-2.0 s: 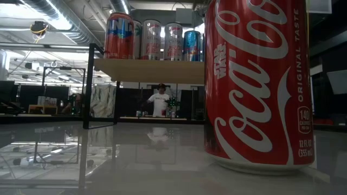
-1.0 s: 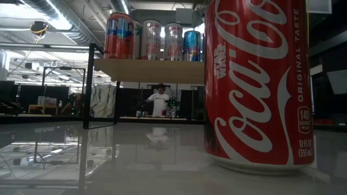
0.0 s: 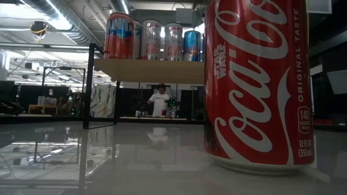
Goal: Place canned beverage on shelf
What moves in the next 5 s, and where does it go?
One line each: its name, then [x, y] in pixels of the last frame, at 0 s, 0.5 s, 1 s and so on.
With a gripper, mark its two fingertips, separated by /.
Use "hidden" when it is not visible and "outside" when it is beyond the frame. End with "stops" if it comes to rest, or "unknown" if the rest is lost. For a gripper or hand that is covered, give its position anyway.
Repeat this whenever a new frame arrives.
red Fanta can: hidden hidden hidden [64, 27] [151, 15] [154, 27] [151, 33] [149, 33] stops

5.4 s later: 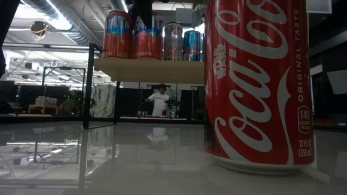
left gripper: [149, 29]/[140, 31] [149, 28]/[137, 30] [150, 18]/[136, 23] outside outside outside outside outside outside outside outside

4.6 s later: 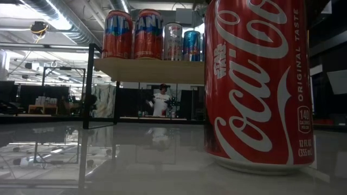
dark red soda can: hidden hidden hidden hidden hidden hidden [210, 12] [210, 20] [209, 32] [211, 28] [215, 21]

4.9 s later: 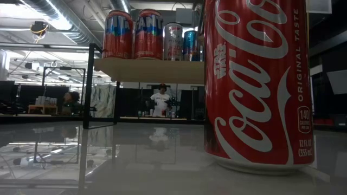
dark red soda can: [215, 21] hidden hidden hidden [218, 33] hidden hidden hidden hidden hidden hidden

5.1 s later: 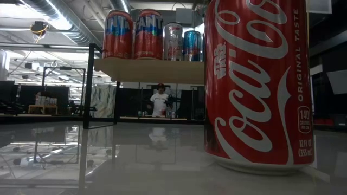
red Fanta can: hidden hidden hidden hidden hidden hidden hidden hidden [45, 68] [135, 28] [195, 1]
left gripper: outside outside outside outside outside outside outside outside [29, 43]/[55, 48] [79, 31]/[133, 24] outside

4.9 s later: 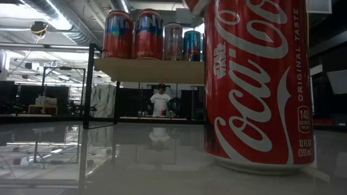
red Fanta can: [196, 0] [192, 4] [183, 15] [177, 20] [176, 21] [175, 21] [178, 19] [187, 8] [194, 2] [192, 6] [189, 9]
left gripper: outside outside [165, 14]/[179, 5] [158, 19]/[172, 11] [157, 20]/[171, 11] [157, 20]/[170, 11] [159, 18]/[173, 9] outside outside [175, 4]/[189, 0] outside

